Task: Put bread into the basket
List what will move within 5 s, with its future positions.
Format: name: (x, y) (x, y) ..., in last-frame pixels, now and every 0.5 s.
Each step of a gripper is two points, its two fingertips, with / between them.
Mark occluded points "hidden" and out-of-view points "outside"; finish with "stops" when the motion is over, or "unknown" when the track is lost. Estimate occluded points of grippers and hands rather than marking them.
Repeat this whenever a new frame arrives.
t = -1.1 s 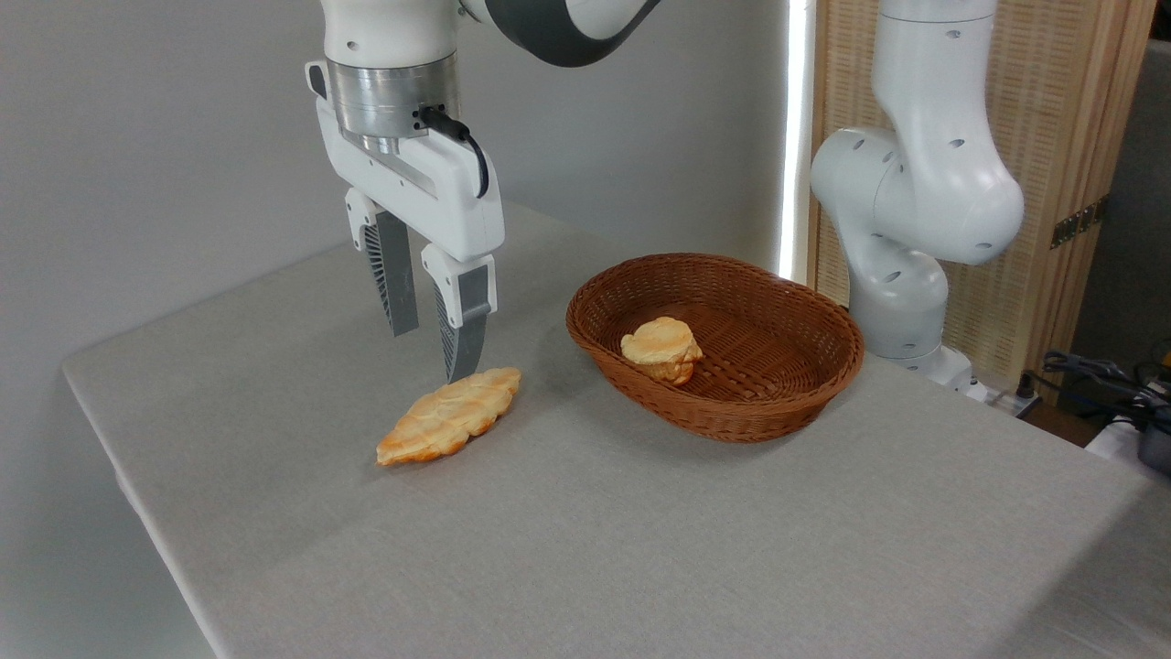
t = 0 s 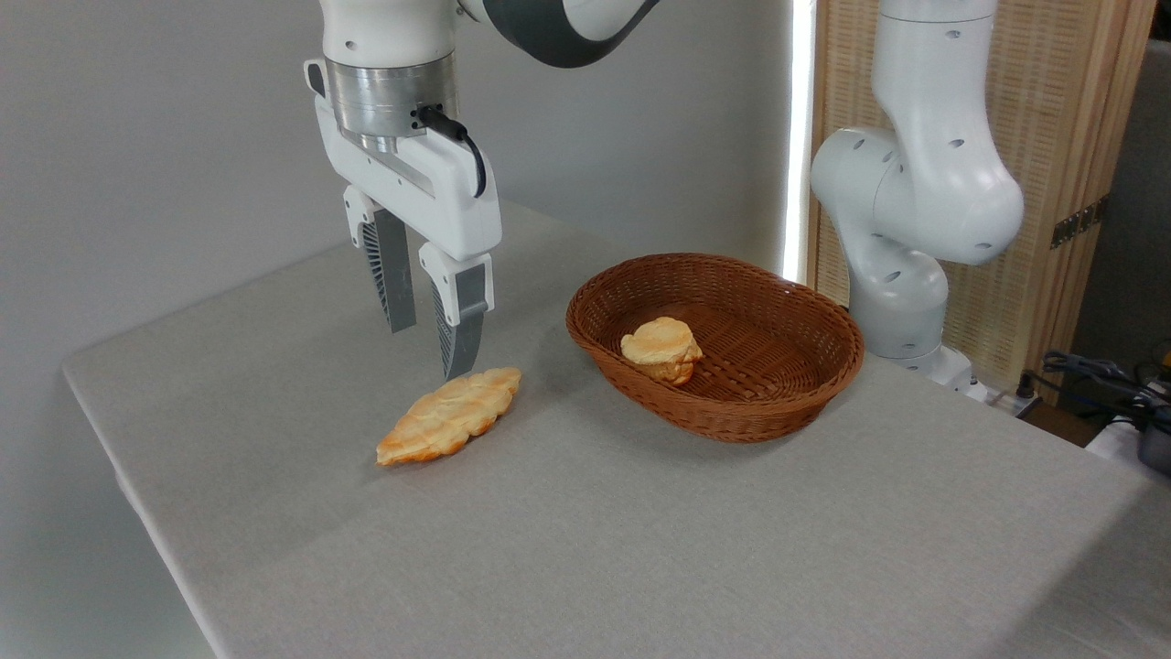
robot gripper: (403, 329)/(457, 375) (412, 330)/(464, 377) (427, 349)/(473, 395) (428, 375)/(471, 421) (420, 398)/(463, 445) (413, 403)/(456, 450) (403, 403)/(446, 450) (406, 407)/(445, 449) (412, 411)/(445, 447) (418, 416)/(445, 445) (416, 394)/(440, 420)

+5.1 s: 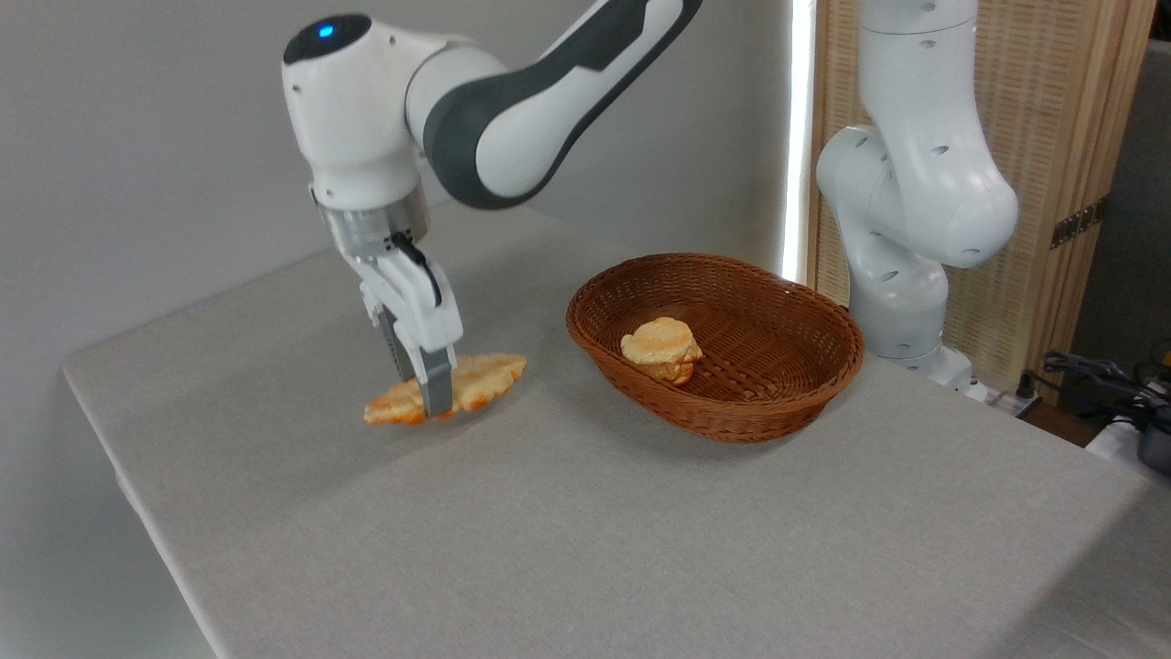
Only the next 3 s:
long leaf-shaped bread: (445, 390) (498, 306) (554, 285) (610, 280) (635, 293) (639, 313) (639, 313)
robot gripper: (415, 388)/(439, 414) (466, 304)/(492, 328) (522, 286)/(549, 309) (579, 284)/(606, 307) (598, 280)/(630, 307) (577, 276)/(618, 310) (500, 284)/(553, 324)

